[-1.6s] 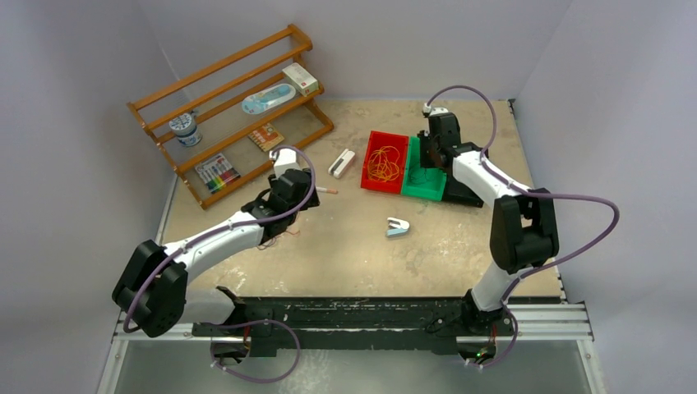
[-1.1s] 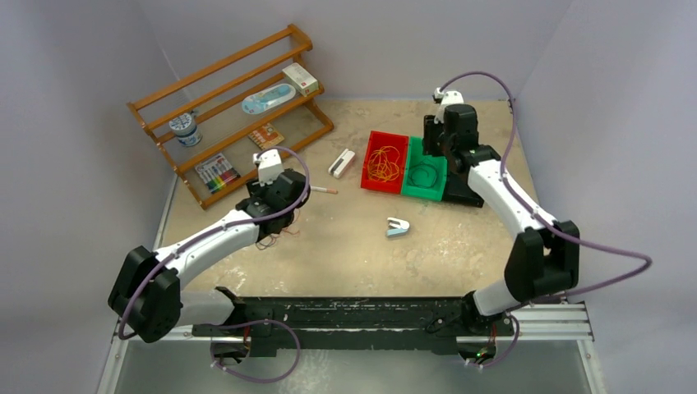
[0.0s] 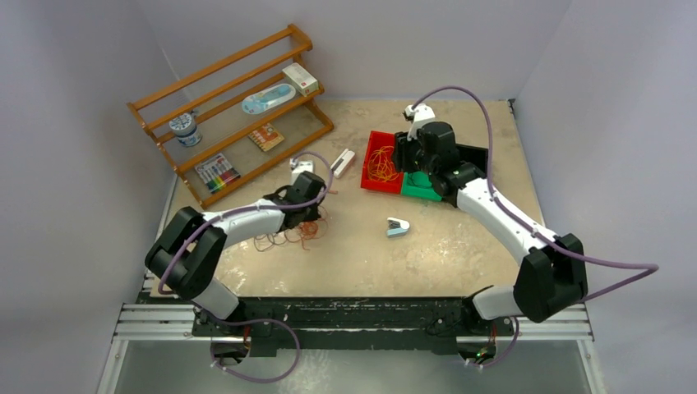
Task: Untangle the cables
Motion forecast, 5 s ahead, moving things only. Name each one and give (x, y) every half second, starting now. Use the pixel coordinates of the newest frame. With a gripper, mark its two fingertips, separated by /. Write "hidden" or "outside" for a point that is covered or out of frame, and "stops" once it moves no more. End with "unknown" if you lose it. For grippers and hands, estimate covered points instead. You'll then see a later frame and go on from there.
black cable: (274, 234) (286, 231) (292, 230) (292, 230) (296, 215) (294, 201) (298, 187) (301, 176) (304, 166) (305, 164) (306, 153)
orange cable: (311, 226) (321, 225) (326, 224) (326, 224) (325, 224) (326, 223) (325, 219) (325, 212) (325, 207) stops
orange cable: (308, 231) (320, 229) (326, 229) (326, 229) (325, 229) (326, 227) (325, 223) (325, 218) (324, 213) stops
robot's left gripper: (309, 211)/(313, 211) (295, 196)/(317, 194) (270, 219)/(291, 214) (285, 218)/(288, 217) (287, 193)/(288, 192) (290, 181)/(291, 181) (292, 167)/(294, 167) (297, 153)/(299, 153) (299, 139)/(300, 139) (302, 137)/(303, 137) (306, 133)/(307, 133)
robot's right gripper: (392, 156)/(405, 153) (396, 154)/(410, 151) (392, 160)/(406, 157) (395, 161)/(408, 158) (404, 164)/(423, 161) (399, 167)/(422, 158) (381, 177)/(405, 157) (350, 190)/(369, 162) (319, 182)/(333, 151) (307, 175)/(320, 142) (293, 149)/(298, 138)

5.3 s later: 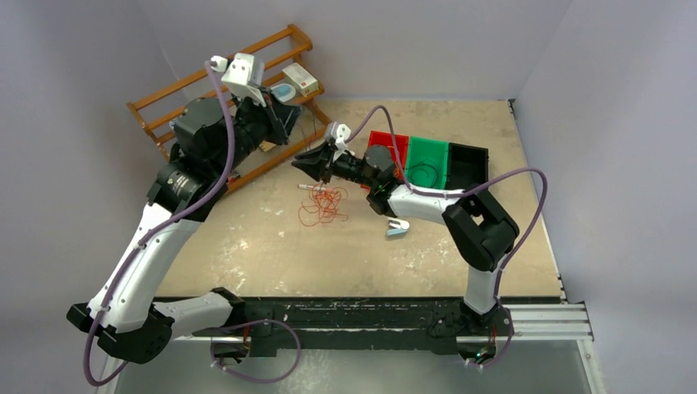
black cable: (308, 138) (295, 105) (318, 118) (314, 136) (325, 136) (341, 146) (329, 149) (331, 149) (371, 127) (408, 132) (428, 144)
robot's left gripper: (301, 106)/(302, 106) (284, 64)/(286, 64) (281, 54)/(283, 54) (300, 85)/(301, 85) (320, 100)/(321, 101) (331, 107)/(332, 108) (329, 110)/(330, 111) (331, 113)/(332, 114) (327, 123)/(336, 128) (306, 146)/(329, 145) (297, 164)/(322, 162)
robot's right gripper: (291, 162)/(293, 158) (302, 194)/(303, 193) (319, 215)/(327, 200) (337, 181)/(355, 152) (328, 163)/(349, 131) (325, 154)/(345, 125) (331, 142)/(339, 131) (333, 134)/(337, 128) (365, 120)/(365, 120) (412, 127)/(412, 127) (436, 130)/(436, 130)

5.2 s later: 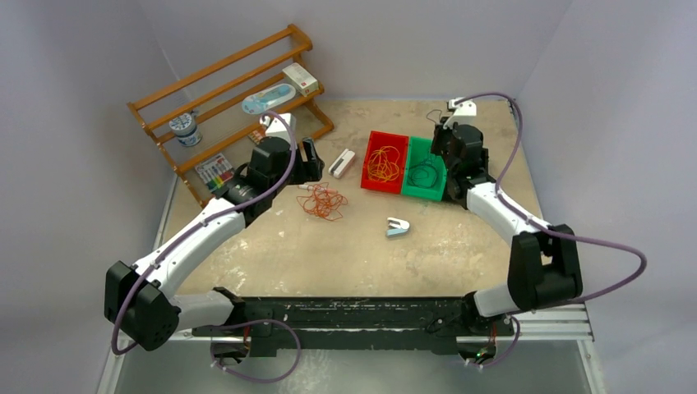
black cable: (432, 147) (426, 159) (424, 170) stops
orange cable: (321, 200) (321, 200) (321, 200) (321, 200) (321, 200) (321, 200) (322, 201) (321, 196) (320, 191) stops
robot's left gripper: (298, 165)/(322, 163) (298, 171)/(321, 170) (299, 171)/(322, 169) (296, 175)/(320, 173) (292, 185)/(318, 182) (297, 194)/(319, 193) (303, 193)/(317, 194) (313, 192)/(314, 192) (313, 178)/(314, 178) (314, 170)/(315, 171) (318, 171)/(319, 171)
robot's right gripper: (436, 130)/(436, 130) (428, 142)/(428, 142) (421, 167)/(421, 167) (418, 162)/(423, 163) (424, 148)/(438, 148) (414, 149)/(428, 145) (408, 152)/(422, 147) (407, 152)/(421, 147) (405, 149)/(419, 143) (354, 174)/(367, 158) (327, 185)/(338, 166)

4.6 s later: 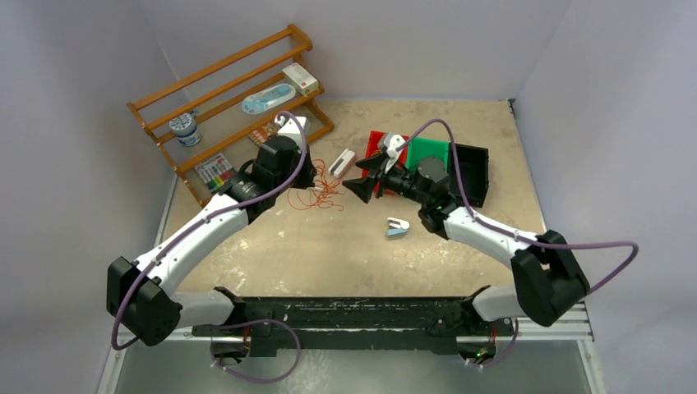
orange cable: (320, 185) (323, 186) (326, 187) (334, 183) stops
orange cable: (318, 195) (320, 198) (323, 200) (333, 193) (338, 189) (337, 187) (335, 191) (334, 188) (332, 190) (335, 195) (331, 200)
robot's left gripper: (314, 170)/(316, 171) (319, 171)/(320, 171) (316, 172)/(319, 172) (309, 176)/(318, 177) (307, 173)/(322, 175) (311, 171)/(325, 173) (316, 161)/(327, 162) (324, 163)/(325, 163) (320, 161)/(321, 162) (322, 156)/(324, 157) (327, 142)/(329, 142)
robot's right gripper: (343, 181)/(355, 163) (323, 183)/(333, 165) (329, 173)/(329, 173) (340, 166)/(340, 166) (344, 162)/(344, 162) (342, 159)/(342, 159) (336, 160)/(336, 160) (337, 161)/(339, 159) (348, 164)/(365, 147) (332, 168)/(345, 150) (314, 159)/(318, 151)

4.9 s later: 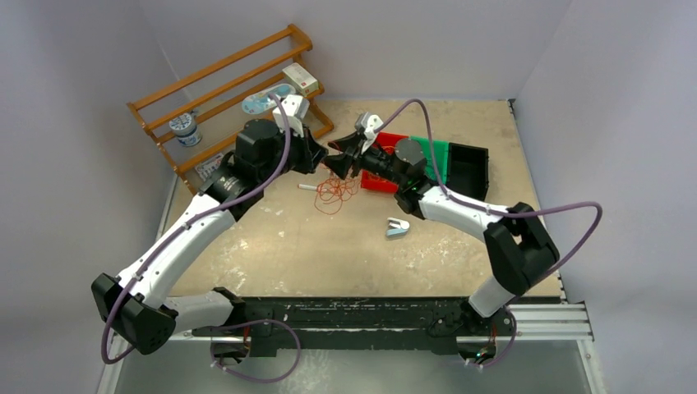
orange cable: (337, 183) (318, 167) (321, 134) (334, 123) (336, 134) (342, 142) (347, 144) (354, 148) (414, 157) (456, 168) (464, 174)
orange cable: (335, 194) (314, 224) (305, 241) stops
robot's left gripper: (326, 150)/(328, 150) (313, 101)/(314, 101) (297, 74)/(299, 74) (302, 85)/(303, 85) (319, 116)/(321, 116) (334, 131)/(335, 131) (336, 136)/(337, 136) (333, 136)/(340, 139) (331, 138)/(344, 143) (329, 149)/(343, 152) (316, 159)/(331, 160)
robot's right gripper: (318, 158)/(326, 145) (309, 189)/(310, 186) (324, 219)/(327, 215) (340, 190)/(353, 175) (355, 177)/(376, 151) (334, 167)/(355, 139) (336, 151)/(344, 142) (346, 145)/(346, 145) (411, 126)/(411, 126) (470, 127)/(470, 127) (479, 130)/(479, 130)

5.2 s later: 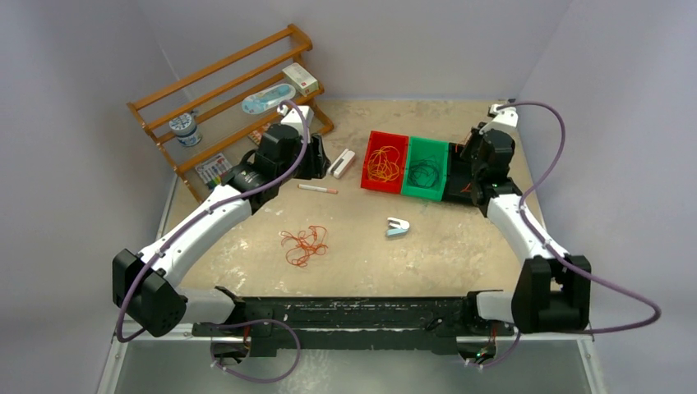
orange cable: (305, 245) (305, 245) (305, 245) (305, 245) (305, 245) (305, 245) (305, 245) (306, 245) (307, 235) (308, 221) (313, 214)
robot's left gripper: (314, 161)/(329, 162) (311, 163)/(326, 164) (304, 167)/(321, 167) (290, 169)/(310, 168) (276, 175)/(297, 172) (278, 213)/(297, 209) (276, 235)/(293, 225) (287, 230)/(300, 222) (288, 221)/(290, 220) (295, 174)/(296, 174) (305, 165)/(306, 165)
robot's right gripper: (473, 137)/(473, 137) (473, 157)/(473, 157) (463, 161)/(475, 166) (470, 142)/(490, 149) (461, 141)/(487, 145) (396, 161)/(418, 156) (391, 164)/(413, 158) (391, 164)/(413, 159) (390, 162)/(411, 155) (359, 183)/(375, 163) (316, 195)/(327, 167)

